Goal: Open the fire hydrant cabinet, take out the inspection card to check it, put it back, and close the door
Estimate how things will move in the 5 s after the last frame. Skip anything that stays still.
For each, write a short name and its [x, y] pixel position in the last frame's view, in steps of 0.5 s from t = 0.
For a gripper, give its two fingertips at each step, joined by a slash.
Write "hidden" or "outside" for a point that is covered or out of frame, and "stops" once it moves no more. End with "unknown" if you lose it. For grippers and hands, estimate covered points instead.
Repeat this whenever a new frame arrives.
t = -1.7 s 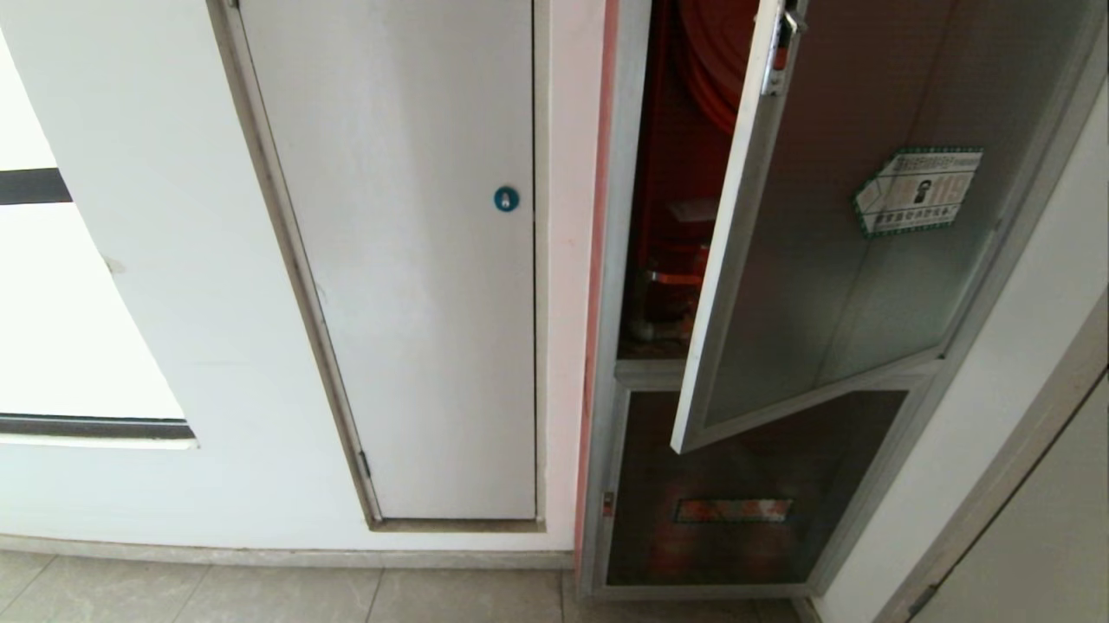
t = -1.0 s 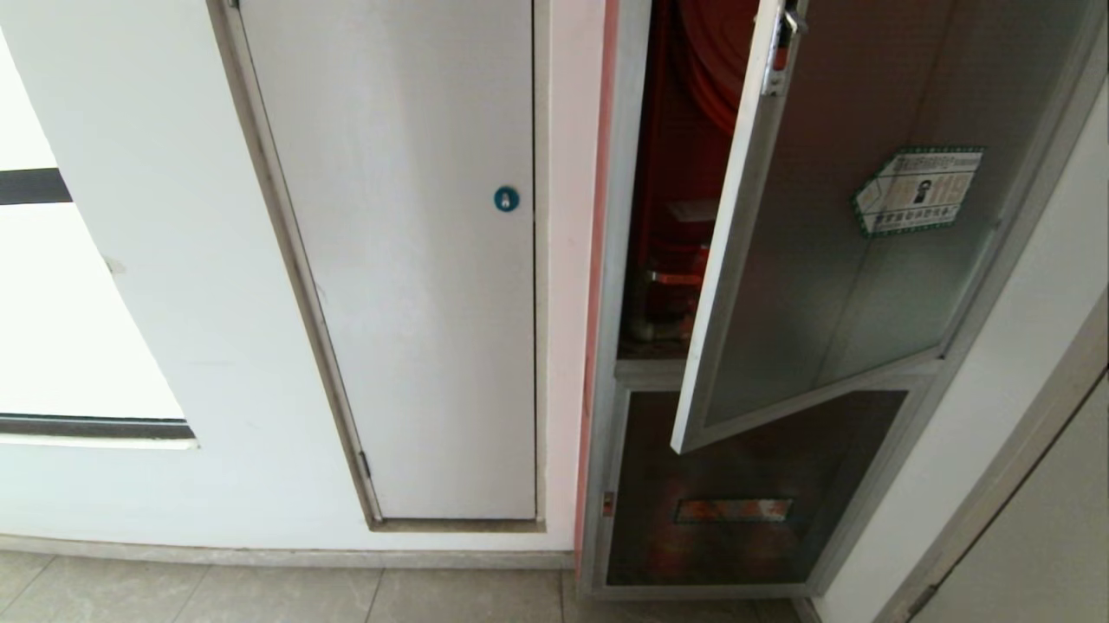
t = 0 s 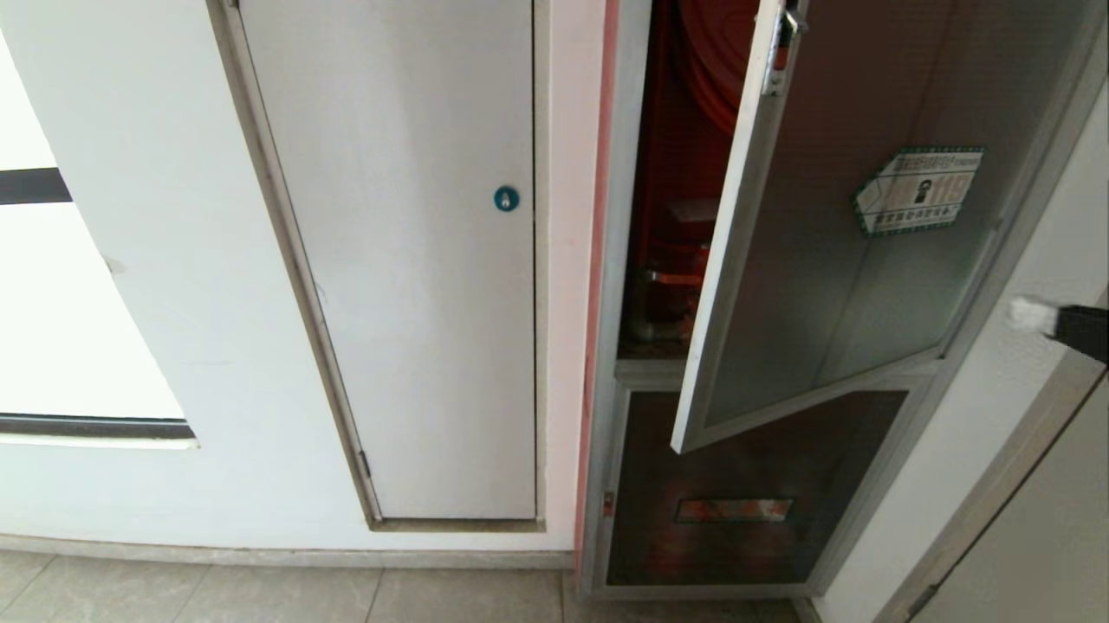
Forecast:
frosted glass cabinet door: [880, 194] [880, 194] [880, 194] [880, 194] [880, 194] [880, 194] [880, 194] [885, 196] [893, 198] [912, 207] [935, 221]
black gripper with white tips: [1014, 306]/[1012, 317] [858, 276]/[856, 285] [753, 256]/[751, 265] [727, 216]/[723, 224] [724, 179]/[720, 188] [722, 164]/[719, 173] [721, 149]/[718, 158] [726, 144]/[723, 152] [734, 138]/[731, 147] [757, 125]/[754, 134] [799, 113]/[795, 122]

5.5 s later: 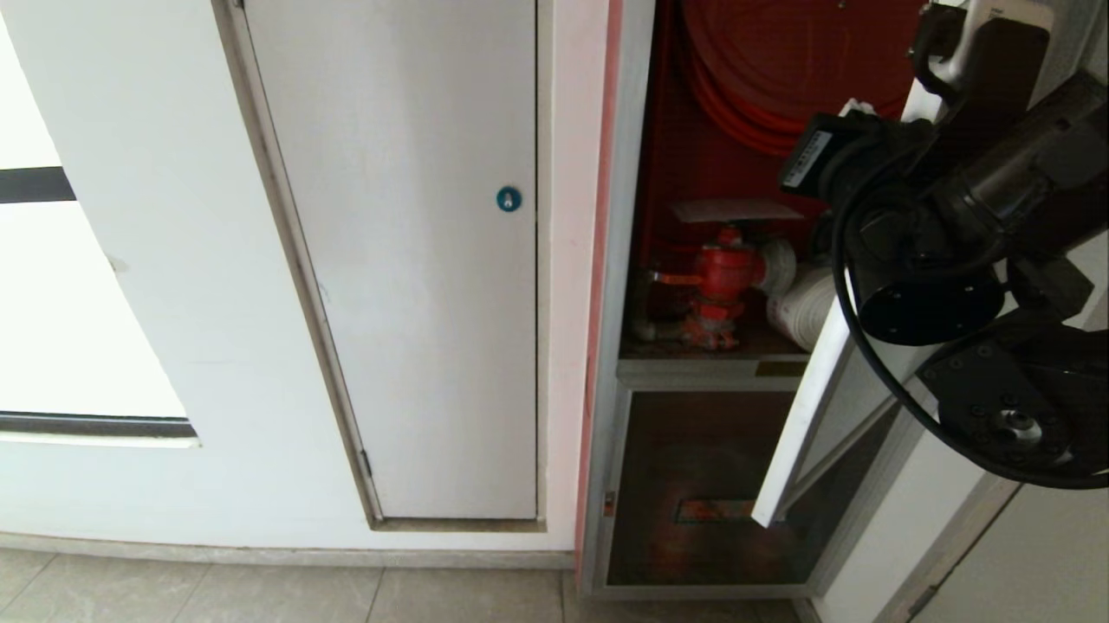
frosted glass cabinet door: [957, 246] [977, 279] [1019, 334] [1033, 338] [1043, 320] [1045, 300] [1045, 286] stops
black gripper with white tips: [853, 104]/[849, 113] [959, 75]/[954, 84] outside outside outside outside outside outside outside outside outside

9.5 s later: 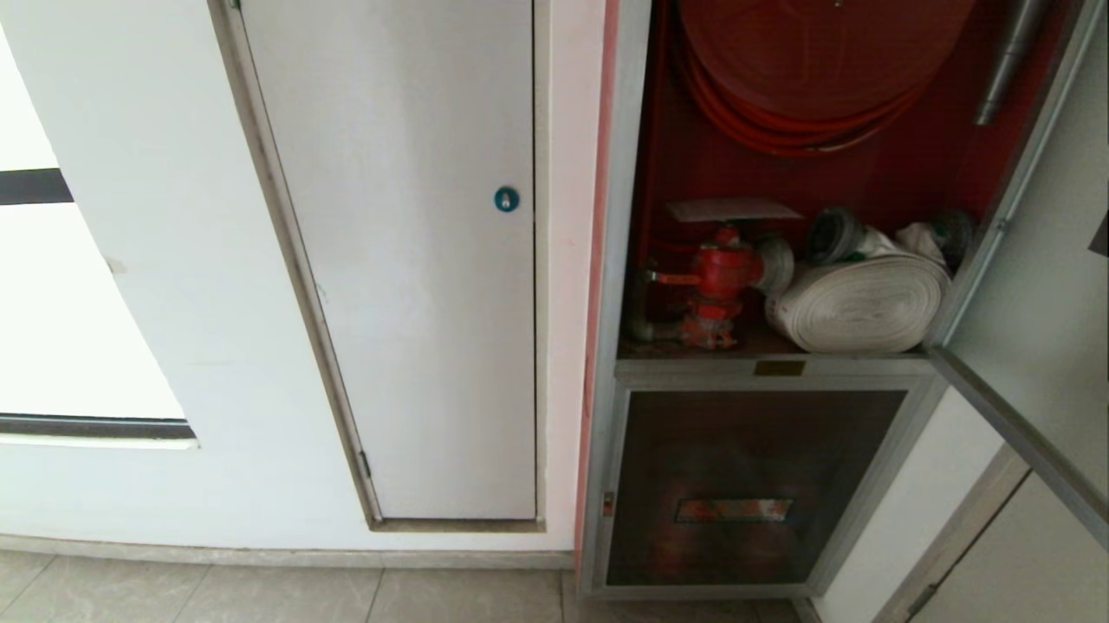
frosted glass cabinet door: [1045, 286] [1045, 286] [1053, 315] [1065, 359] [1080, 408] [1099, 460] hidden hidden hidden hidden hidden
white inspection card: [735, 209] [735, 209] [747, 218] [766, 230] [791, 246] [840, 274] [908, 319] [962, 358] stops

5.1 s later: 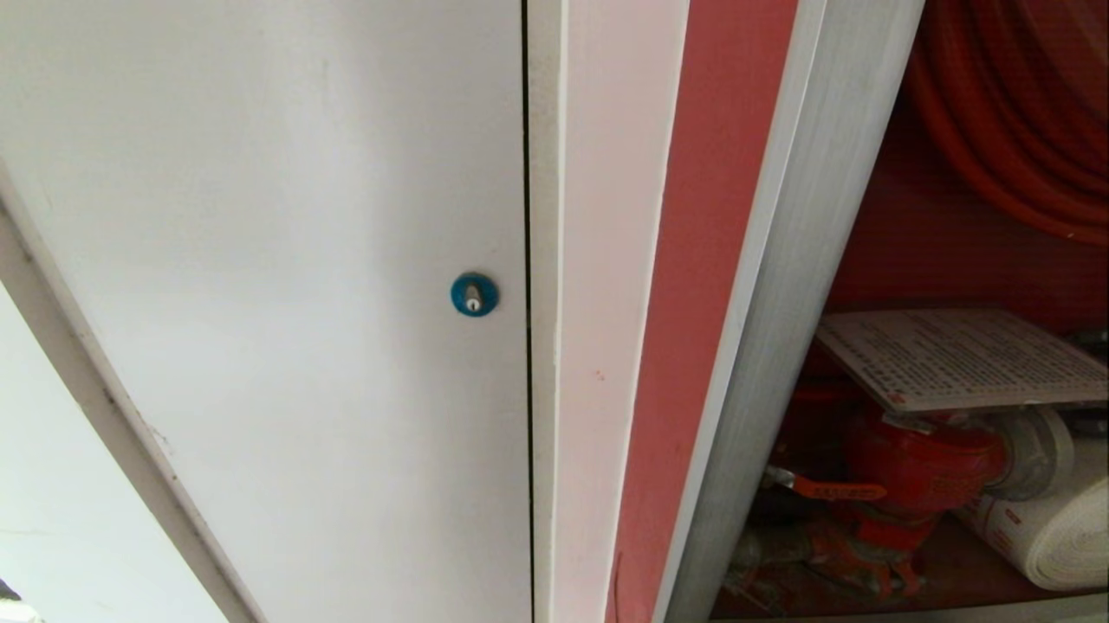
black gripper with white tips: outside outside outside outside outside outside outside outside outside [990, 485]/[984, 500] [953, 435]/[946, 450]

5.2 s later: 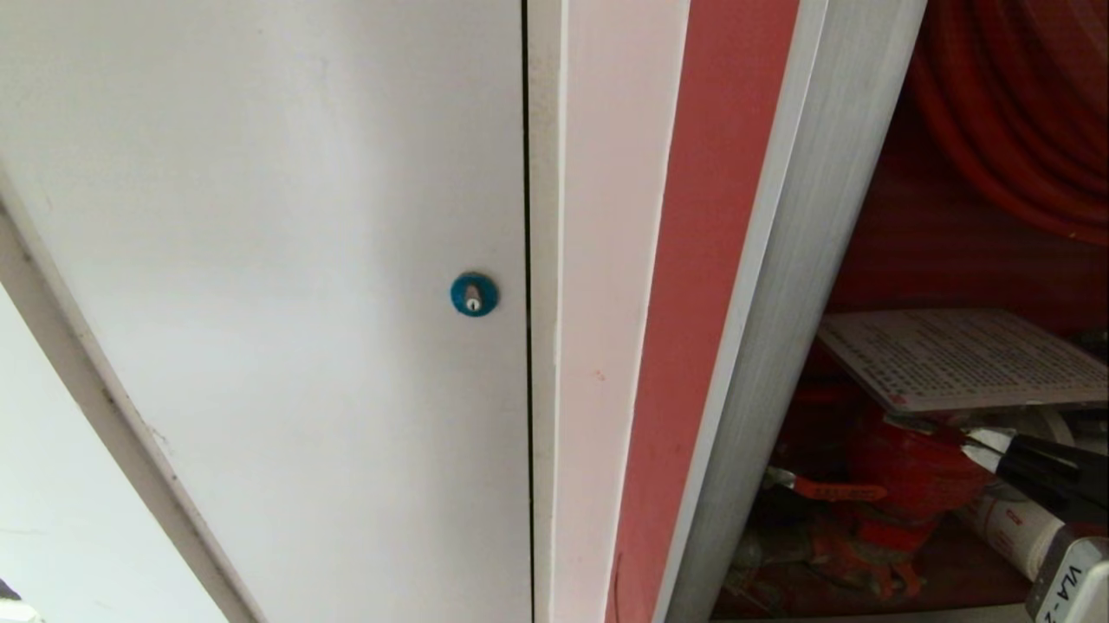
white inspection card: [962, 358] [962, 358] [962, 358] [962, 358] [962, 358] [962, 358] [962, 358] [960, 356] [964, 356] [977, 352] [993, 339]
black gripper with white tips: [969, 433]/[962, 448] [967, 407]/[945, 472] [943, 358]/[903, 483] [926, 336]/[886, 467] [910, 316]/[870, 452] [898, 308]/[860, 442] [889, 325]/[861, 425] [884, 351]/[870, 401] [891, 361]/[884, 382] [933, 351]/[925, 370] [1004, 334]/[996, 353]

